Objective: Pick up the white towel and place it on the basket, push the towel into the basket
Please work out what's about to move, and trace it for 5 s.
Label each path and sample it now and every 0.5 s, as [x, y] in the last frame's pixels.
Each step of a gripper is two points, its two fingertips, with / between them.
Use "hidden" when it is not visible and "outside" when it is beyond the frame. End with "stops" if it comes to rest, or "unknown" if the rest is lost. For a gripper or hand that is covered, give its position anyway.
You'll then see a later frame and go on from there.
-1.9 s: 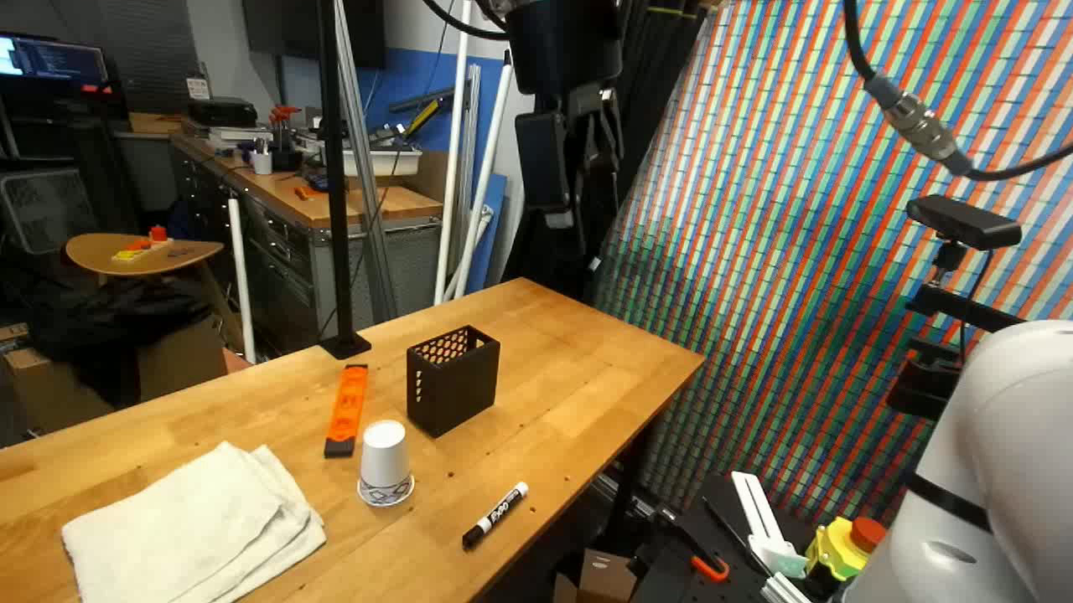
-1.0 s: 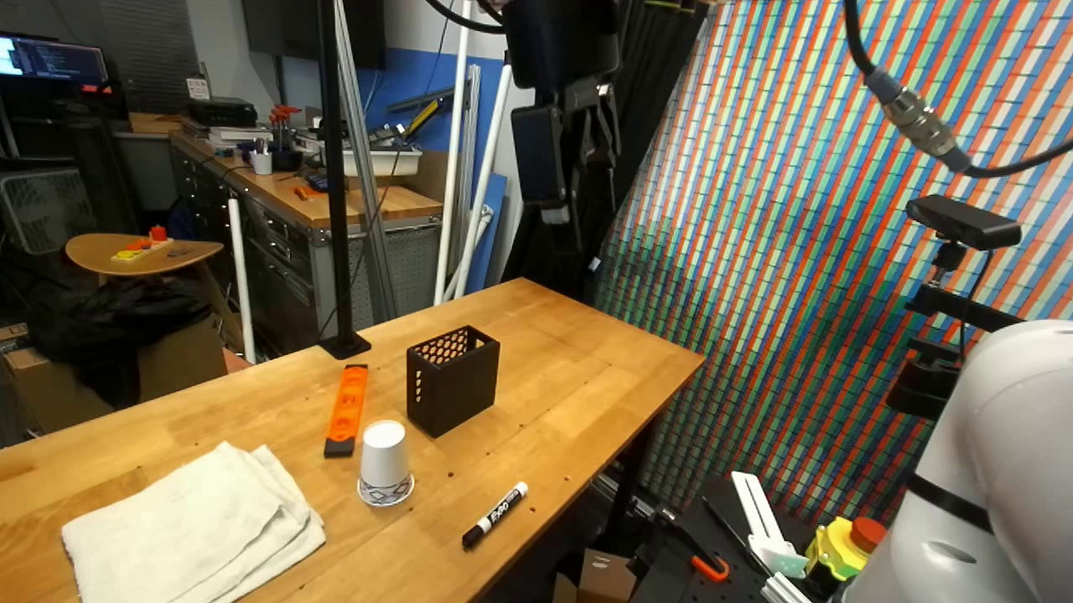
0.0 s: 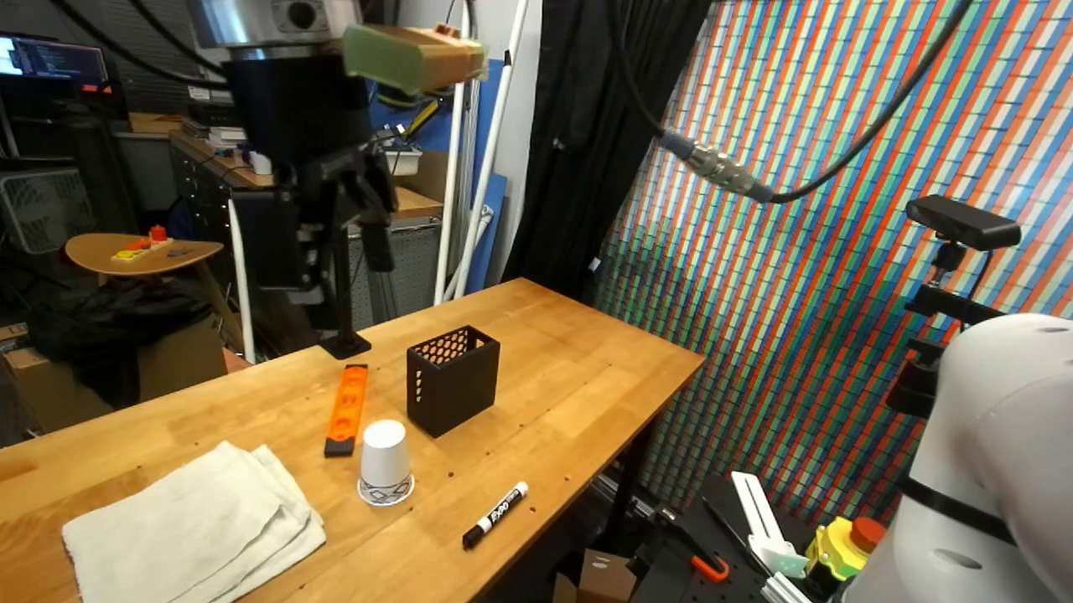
white towel: [193, 529] [193, 529] [193, 529] [193, 529] [193, 529] [192, 530] [188, 529] [181, 525] [175, 521] [252, 406] [349, 328]
gripper: [384, 268]/[336, 320] [251, 266]/[211, 319] [192, 319]/[169, 372] [181, 383]/[173, 437] [194, 448]/[190, 501] [203, 483]/[201, 538] [200, 504]/[197, 540] [200, 535]/[199, 547] [186, 506]/[183, 518] [239, 372]/[236, 381] [368, 291]/[365, 298]

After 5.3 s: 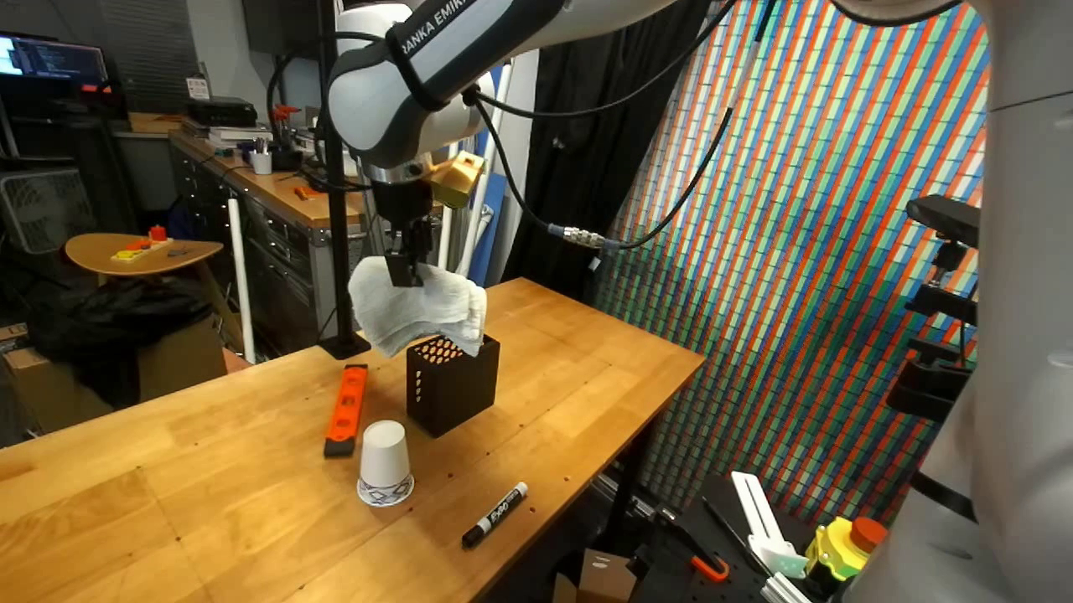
white towel: [418, 307] [449, 325] [457, 343] [450, 350] [443, 356] [437, 362] stops
gripper: [422, 285]/[419, 291] [453, 315]/[449, 321] [467, 348]/[462, 353] [449, 373]/[443, 378] [435, 393]/[427, 398] [438, 372]/[423, 383] [437, 298]/[407, 325] [424, 293]/[405, 314] [424, 320]/[422, 322] [422, 346]/[420, 349] [429, 352]/[427, 355]

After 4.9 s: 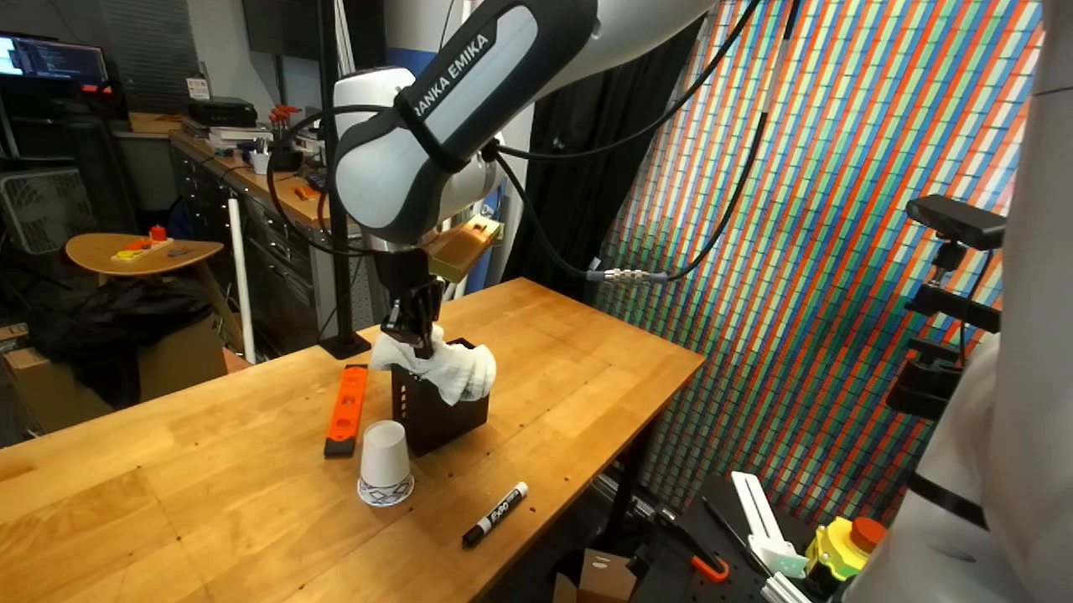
gripper: [426, 353]/[425, 356] [429, 354]/[427, 356] [431, 366]/[429, 368] [436, 347]/[434, 350] [438, 358]/[436, 360] [434, 372]/[432, 374] [432, 364]/[430, 366] [430, 320]/[427, 322] [441, 314]/[439, 316] [446, 336]/[444, 338] [446, 355]/[444, 357]

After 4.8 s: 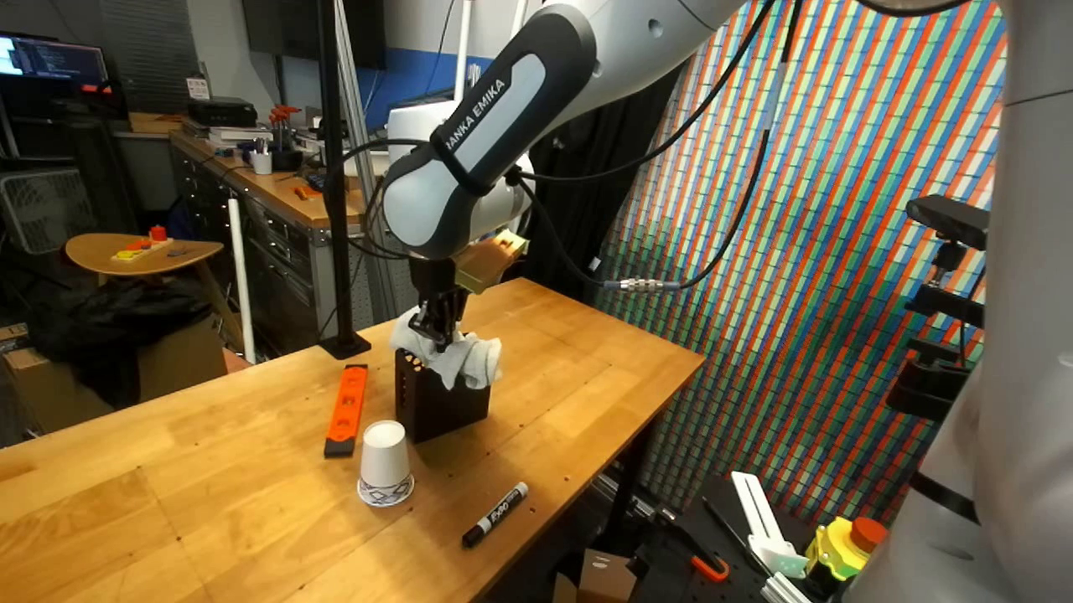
gripper: [448, 350]/[446, 352] [443, 367]/[441, 369] [434, 398]/[432, 400] [432, 397]/[430, 399] [421, 359]/[419, 361] [423, 319]/[421, 321] [441, 333]/[439, 335] [454, 354]/[452, 356] [454, 363]/[452, 365] [449, 370]/[447, 373] [433, 354]/[431, 357]

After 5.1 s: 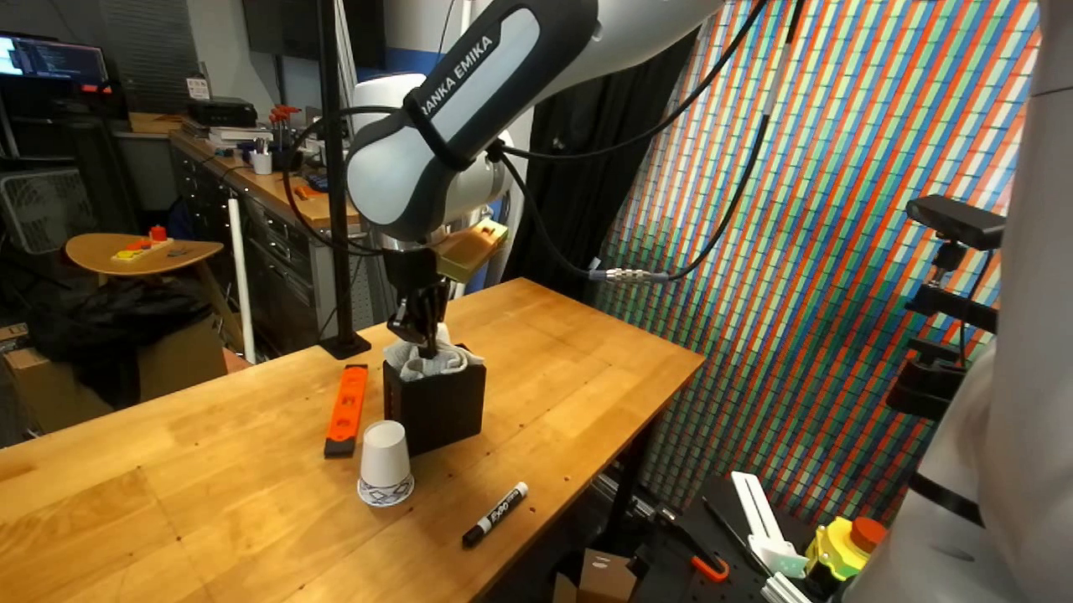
gripper: [431, 354]/[429, 356] [431, 365]/[429, 368] [425, 371]/[423, 373] [430, 389]/[428, 392] [431, 399]/[429, 402] [438, 399]/[436, 401] [448, 333]/[445, 335] [439, 319]/[437, 321] [424, 348]/[421, 350] [431, 359]/[428, 362] [432, 360]/[430, 362]

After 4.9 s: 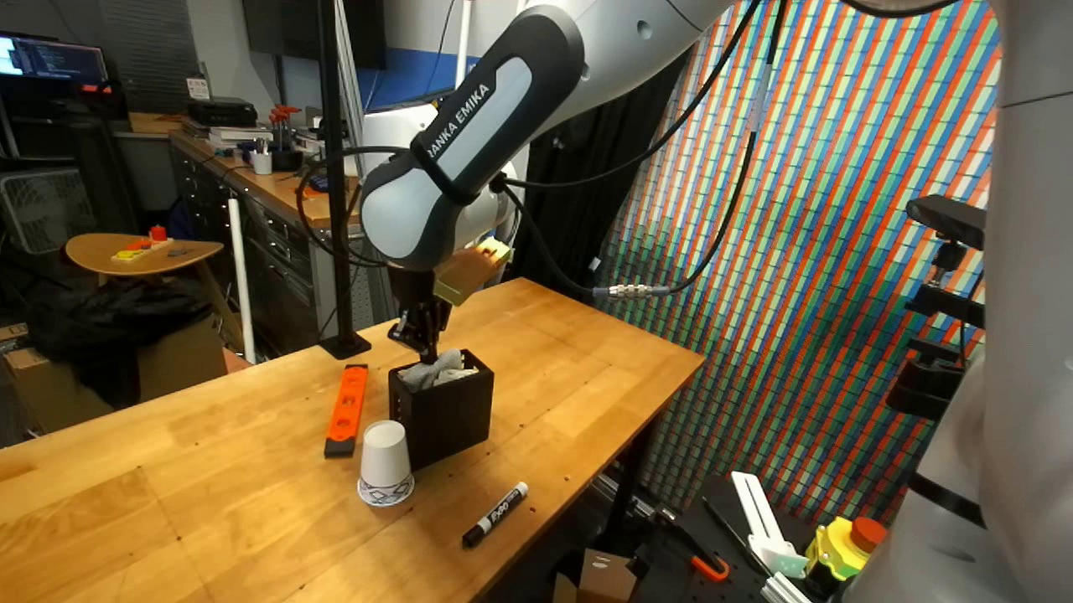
white towel: [438, 384] [439, 385] [448, 392] [448, 392] [449, 393] [450, 399] [451, 412] [452, 419] [459, 423] [465, 426] [469, 427]
black perforated basket: [441, 409] [444, 410] [453, 417] [453, 417] [453, 417] [453, 417] [453, 418] [456, 419] [462, 421] [468, 422] [472, 424]
gripper: [432, 360]/[429, 362] [435, 362]/[432, 365] [444, 368]/[441, 371] [442, 362]/[440, 365] [445, 355]/[443, 358] [455, 375]/[453, 378] [456, 405]/[453, 408] [455, 412]/[453, 415] [455, 415]/[453, 417] [475, 415]/[472, 417] [476, 413]/[474, 415]

